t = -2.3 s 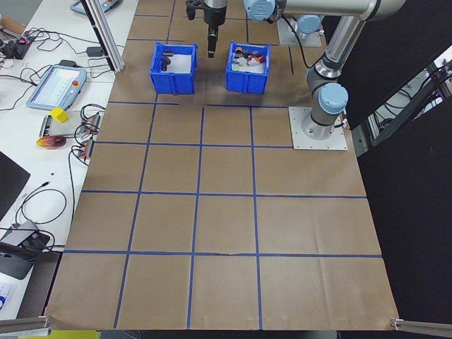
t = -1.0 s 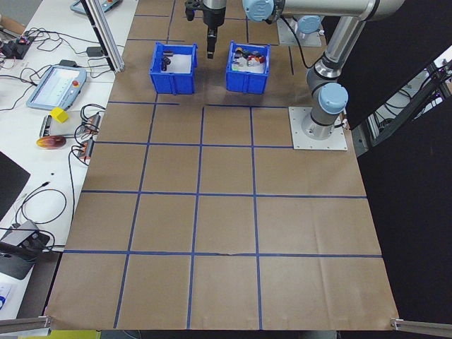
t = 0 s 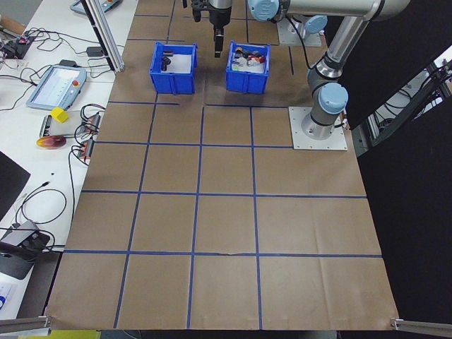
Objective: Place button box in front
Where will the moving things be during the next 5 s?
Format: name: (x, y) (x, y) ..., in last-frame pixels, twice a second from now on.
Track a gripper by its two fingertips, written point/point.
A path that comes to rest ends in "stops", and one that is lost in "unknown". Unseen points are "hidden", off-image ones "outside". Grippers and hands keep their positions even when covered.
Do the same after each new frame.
blue bin with colorful buttons: (248, 67) (248, 67) (248, 67) (248, 67) (248, 67) (248, 67) (247, 67) (242, 66) (227, 68) (206, 65) (184, 61)
blue bin with few black parts: (174, 68) (174, 68) (174, 68) (174, 68) (174, 68) (174, 67) (169, 55) (161, 32) (165, 16) (181, 11) (197, 6)
left gripper: outside outside (182, 41)/(200, 44) (183, 52)/(202, 54) (185, 63)/(203, 64) (190, 62)/(199, 63) (187, 50)/(192, 51) (180, 28)/(184, 29) (183, 11)/(187, 11) outside outside
right gripper: (218, 58)/(219, 52) (236, 54)/(248, 57) (251, 53)/(269, 61) (257, 57)/(275, 63) (263, 60)/(281, 64) (265, 63)/(275, 65) (265, 63)/(270, 65) (261, 62)/(265, 63) (246, 65)/(250, 66) (224, 61)/(228, 62) (203, 57)/(207, 58)

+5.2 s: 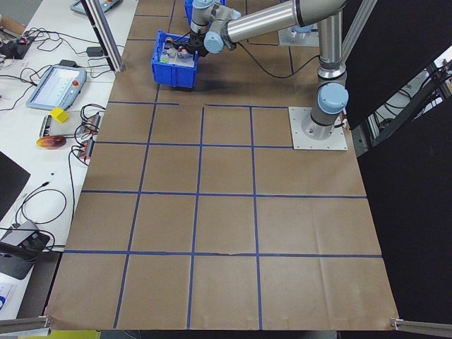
blue bin with few black parts: (203, 4) (206, 3) (208, 1) hidden hidden (229, 20) (231, 29) (234, 40) (236, 49) (235, 54) (234, 57)
left gripper: outside outside outside outside outside (245, 12)/(249, 12) (248, 21)/(251, 21) (251, 32)/(255, 32) (253, 42)/(257, 42) (252, 46)/(257, 46) (251, 49)/(256, 49)
right gripper: (194, 56)/(198, 57) (193, 55)/(197, 56) (191, 53)/(197, 54) (186, 49)/(199, 52) (187, 46)/(202, 50) (218, 48)/(214, 41) (226, 49)/(220, 41) (228, 50)/(225, 43) (229, 50)/(229, 45) stops

